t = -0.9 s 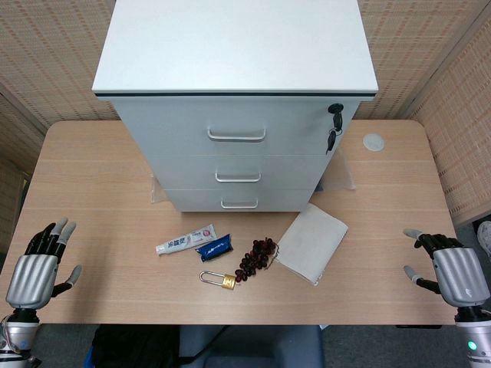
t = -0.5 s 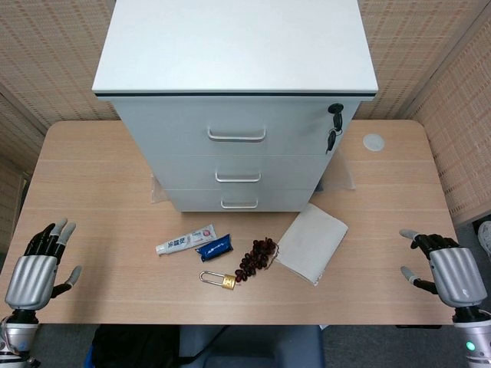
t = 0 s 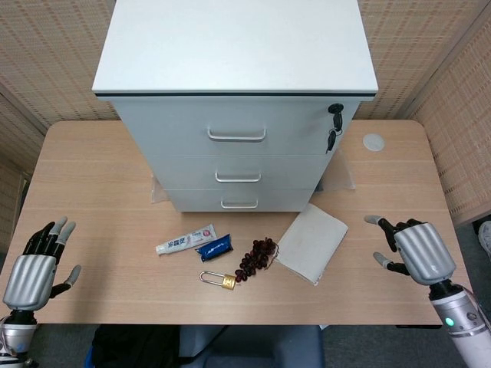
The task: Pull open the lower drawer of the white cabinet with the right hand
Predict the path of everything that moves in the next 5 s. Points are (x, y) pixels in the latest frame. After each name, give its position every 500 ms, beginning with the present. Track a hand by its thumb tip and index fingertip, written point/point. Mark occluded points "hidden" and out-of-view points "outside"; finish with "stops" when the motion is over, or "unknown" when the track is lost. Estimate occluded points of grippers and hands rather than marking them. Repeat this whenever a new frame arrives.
white drawer with handle: (238, 173) (238, 173) (238, 173) (238, 173) (238, 173) (238, 177) (238, 182) (237, 186) (237, 192) (237, 198) (237, 201)
right robot hand: (375, 254)/(365, 219) (316, 225)/(295, 192) (294, 220)/(267, 183) (276, 215)/(247, 177) (269, 212)/(242, 178) (270, 218)/(241, 185) (273, 230)/(244, 197) (273, 239)/(242, 208) (268, 249)/(239, 220) (266, 259)/(233, 233) (286, 262)/(256, 233)

